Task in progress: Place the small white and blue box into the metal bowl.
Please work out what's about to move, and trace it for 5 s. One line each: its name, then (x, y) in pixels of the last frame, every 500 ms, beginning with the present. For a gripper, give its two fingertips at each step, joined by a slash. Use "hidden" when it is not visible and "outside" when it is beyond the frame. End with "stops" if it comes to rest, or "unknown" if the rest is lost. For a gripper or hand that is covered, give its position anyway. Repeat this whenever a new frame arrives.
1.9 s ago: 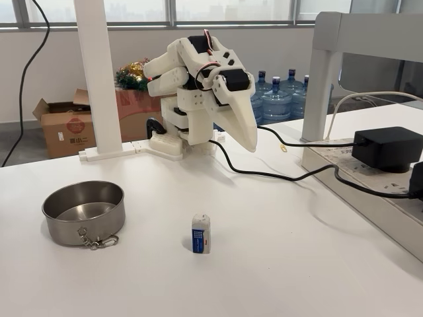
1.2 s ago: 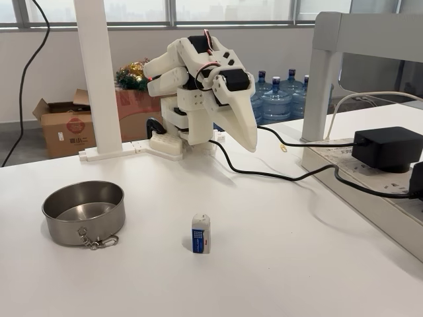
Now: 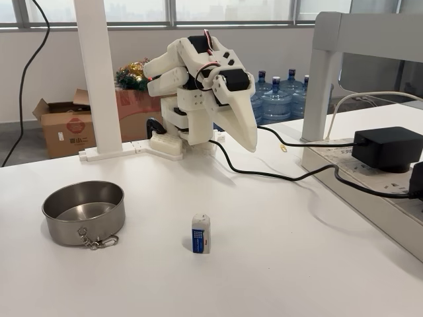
gripper: (251, 148)/(251, 147) (251, 148)/(251, 147) (251, 148)/(251, 147) (250, 148)/(251, 147) (227, 141)/(227, 141) (209, 147)/(208, 147) (215, 158)/(214, 158) (215, 169)/(204, 170) (214, 186)/(175, 188) (216, 200)/(177, 202) (220, 215)/(178, 218)

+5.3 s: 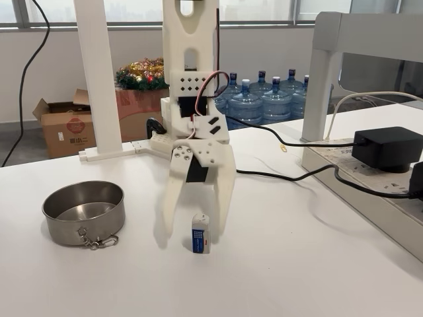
small white and blue box: (201, 234) (201, 234) (201, 234) (204, 234) (179, 210) (133, 177) (86, 172) (84, 195) (83, 208) stops
gripper: (220, 222)/(178, 225) (215, 225)/(172, 228) (216, 227)/(173, 231) (217, 233)/(192, 235) (210, 231)/(199, 232) (136, 168)/(125, 168) (93, 168)/(81, 166) (109, 152)/(87, 147) (281, 105)/(282, 98) (288, 122)/(289, 117) (259, 145)/(261, 143)

